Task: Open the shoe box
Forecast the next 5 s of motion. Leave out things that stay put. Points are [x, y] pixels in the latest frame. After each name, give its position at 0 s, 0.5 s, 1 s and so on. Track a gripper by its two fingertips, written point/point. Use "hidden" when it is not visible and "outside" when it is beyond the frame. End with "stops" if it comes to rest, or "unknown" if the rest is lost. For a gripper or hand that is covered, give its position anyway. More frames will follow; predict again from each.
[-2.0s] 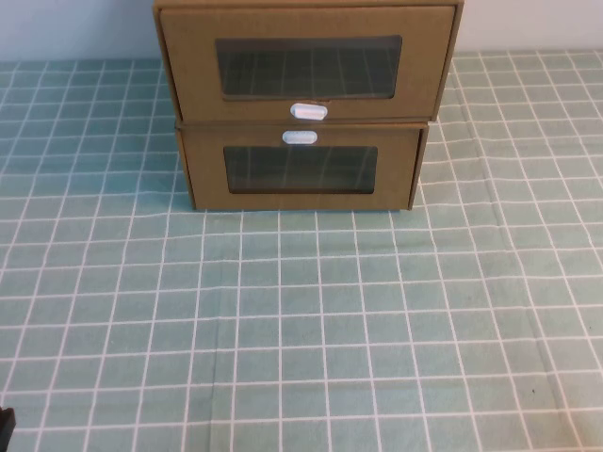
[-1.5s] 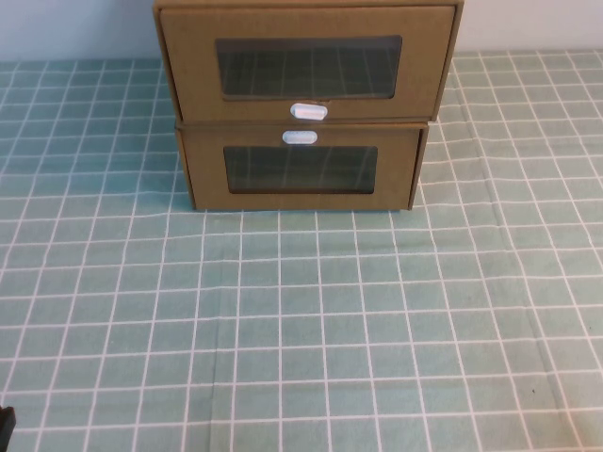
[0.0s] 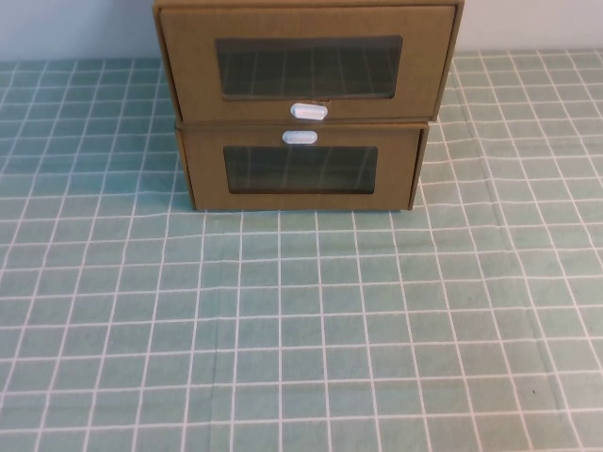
brown cardboard shoe box drawer: [308, 65] [308, 65] [308, 65] [309, 68] [310, 71] [311, 75] [312, 78] [313, 80] stops
left gripper: outside outside outside outside [230, 4]/[243, 0] [234, 7]/[259, 1] [239, 9]/[276, 2] [240, 9]/[281, 2] [242, 10]/[283, 2] [244, 10]/[286, 2] [246, 10]/[289, 2]
right gripper: outside outside outside outside [356, 229]/[353, 242] [391, 162]/[382, 194] [368, 126]/[357, 165] [325, 125]/[319, 155] [316, 121]/[313, 144] [316, 123]/[313, 141] [315, 125]/[313, 138]

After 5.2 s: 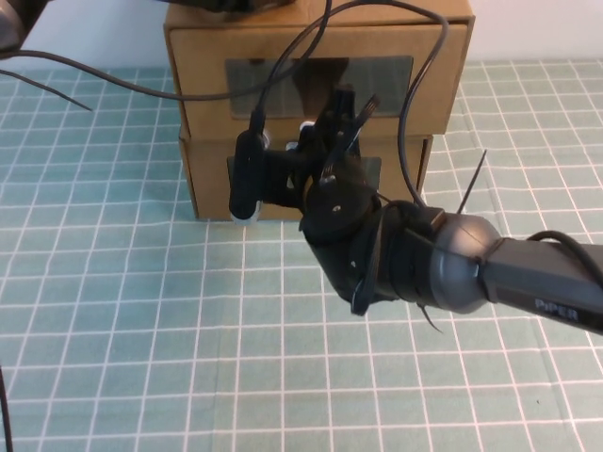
brown cardboard shoe box drawer: [318, 81] [319, 104] [319, 126] [319, 135] stops
left gripper: [247, 10]/[290, 2] [236, 9]/[272, 1] [225, 9]/[254, 1] outside outside outside outside outside outside outside outside
right gripper: [315, 125]/[313, 137] [313, 178]/[311, 189] [311, 231]/[309, 242] [338, 245]/[334, 264] [372, 248]/[365, 278] outside [559, 115]/[601, 202] [566, 152]/[578, 270] [551, 191]/[561, 269] [535, 231]/[545, 268] [526, 254]/[535, 267]

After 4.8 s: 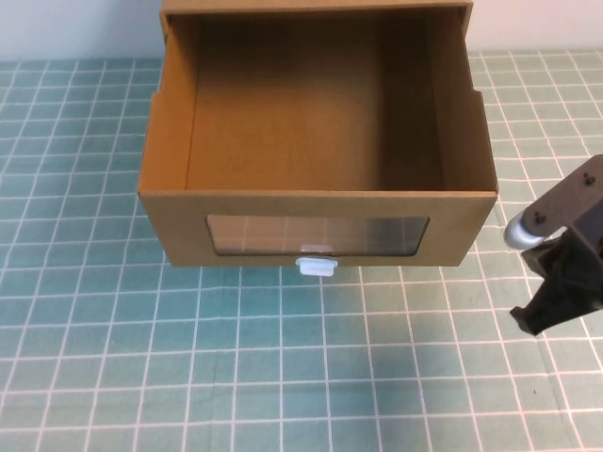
left gripper: outside outside [0, 442]/[5, 441] [0, 439]/[3, 438] [0, 437]/[2, 436] [0, 437]/[2, 436] [0, 437]/[2, 436] [0, 437]/[2, 436] [0, 437]/[2, 436] [0, 437]/[2, 436] [8, 421]/[15, 422]

